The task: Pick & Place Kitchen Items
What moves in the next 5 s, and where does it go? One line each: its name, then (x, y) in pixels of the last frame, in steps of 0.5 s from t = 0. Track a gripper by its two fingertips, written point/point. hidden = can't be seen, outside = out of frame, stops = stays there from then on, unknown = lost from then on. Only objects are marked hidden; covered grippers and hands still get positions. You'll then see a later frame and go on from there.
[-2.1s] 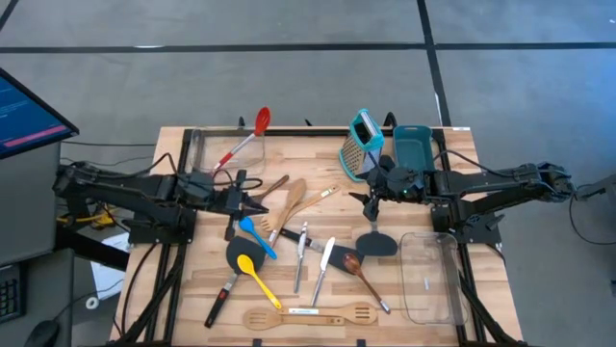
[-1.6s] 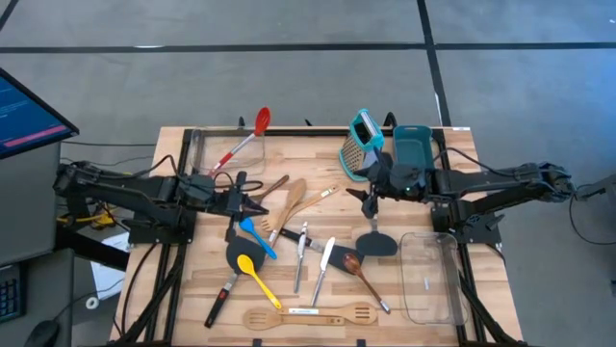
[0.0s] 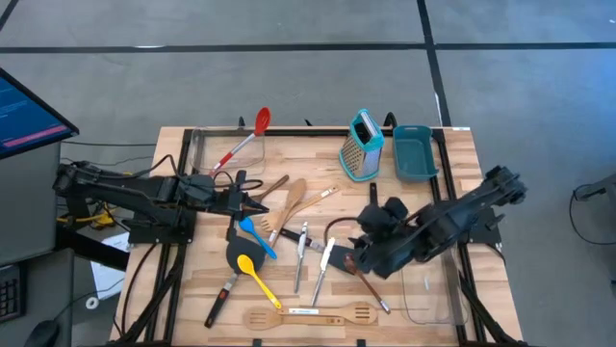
wooden spoon with pale tip: (364, 279) (364, 279) (364, 279) (364, 279) (364, 279) (364, 279) (364, 280) (363, 282) (363, 263) (361, 239) (357, 214)
robot's right gripper: (351, 239)/(363, 223) (358, 268)/(372, 253) (361, 284)/(374, 270) (361, 289)/(374, 276) (359, 292)/(372, 279) (362, 289)/(371, 280) (366, 285)/(367, 284) (364, 287)/(365, 286) (363, 267)/(364, 265) (355, 227)/(356, 226) (352, 211)/(352, 210)

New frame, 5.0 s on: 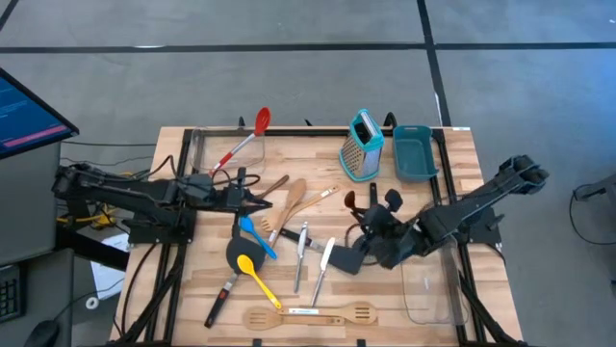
wooden spoon with pale tip: (357, 214) (347, 196) (339, 181) (333, 181) (333, 184) (333, 184) (333, 183) (333, 183) (333, 183) (314, 163) (266, 126)
robot's left gripper: (273, 205)/(273, 205) (286, 205)/(286, 206) (292, 195)/(293, 201) (310, 188)/(312, 202) (327, 185)/(329, 198) (335, 186)/(337, 198) (336, 190)/(336, 193) (336, 191)/(336, 191) (336, 190)/(336, 191) (312, 166)/(312, 166) (265, 131)/(265, 132)
robot's right gripper: (352, 211)/(352, 210) (336, 197)/(337, 196) (333, 185)/(334, 184) (328, 185)/(328, 184) (328, 189)/(328, 187) (328, 189)/(328, 187) (328, 189)/(328, 187) (328, 189)/(328, 187) (332, 193)/(336, 178) (356, 199)/(358, 184) (349, 203)/(351, 194)

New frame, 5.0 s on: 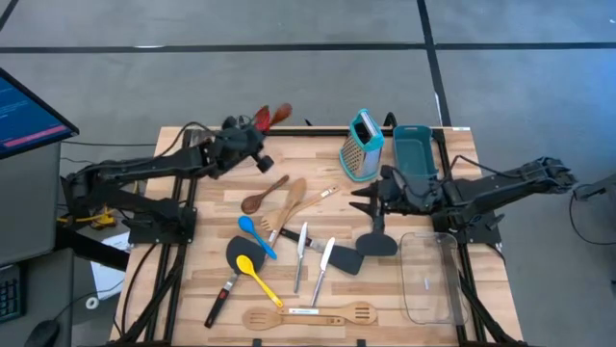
wooden spoon with pale tip: (266, 126) (235, 129) (227, 134) (226, 143) (235, 157) stops
robot's left gripper: (265, 131)/(265, 132) (233, 135)/(234, 135) (226, 142)/(226, 142) (225, 151)/(225, 151) (222, 150)/(227, 152) (232, 141)/(238, 143) (246, 141)/(246, 142) (263, 149)/(263, 149) (276, 171)/(276, 171) (279, 187)/(279, 187) (279, 188)/(279, 188)

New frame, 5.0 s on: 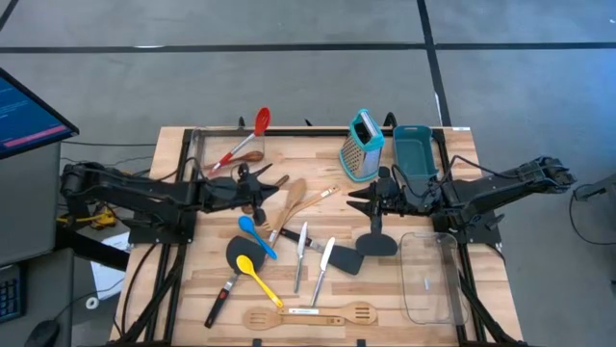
robot's left gripper: (279, 188)/(279, 188) (272, 186)/(272, 187) (278, 188)/(279, 188) (268, 197)/(268, 197) (266, 183)/(267, 186) (267, 183)/(271, 189) (261, 187)/(264, 193) (260, 191)/(264, 197) (264, 193)/(267, 199) stops

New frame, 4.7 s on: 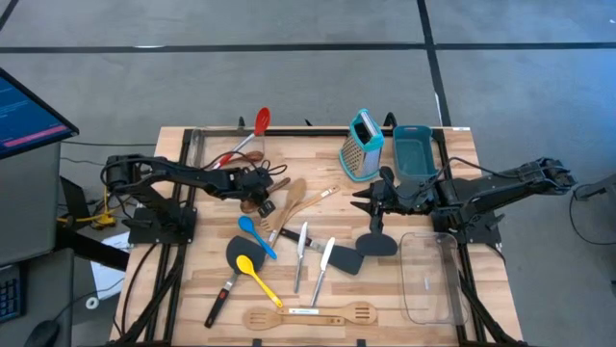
dark wooden spoon: (263, 197) (262, 198) (267, 191) (251, 169) (236, 147) (231, 139) (229, 141) (227, 146) (226, 149) stops
robot's left gripper: (267, 194)/(268, 195) (267, 195)/(267, 195) (272, 187)/(272, 188) (261, 164)/(261, 164) (236, 135)/(236, 135) (235, 132)/(235, 132) (231, 134)/(231, 135) (230, 140)/(230, 140) (224, 151)/(224, 151) (225, 150)/(225, 150) (225, 149)/(229, 153)

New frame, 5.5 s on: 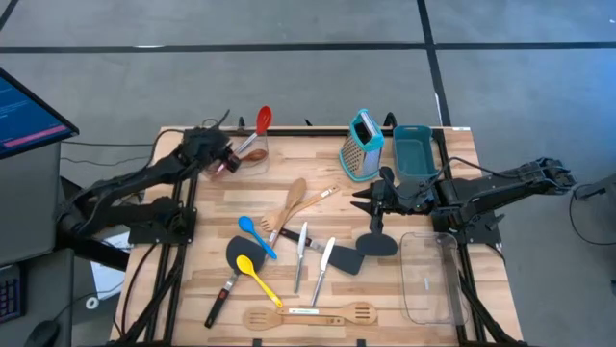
robot's left gripper: (228, 139)/(232, 142) (244, 147)/(246, 150) (259, 177)/(259, 177) (260, 185)/(260, 185) (261, 185)/(261, 185) (263, 187)/(263, 187) stops
robot's right gripper: (351, 202)/(352, 196) (351, 202)/(352, 196) (350, 200)/(353, 194) (358, 186)/(360, 184) (372, 182)/(373, 182) (345, 200)/(345, 200) (351, 210)/(351, 210) (364, 212)/(370, 209) (372, 213)/(383, 207) (373, 216)/(380, 211) (369, 219)/(376, 215)

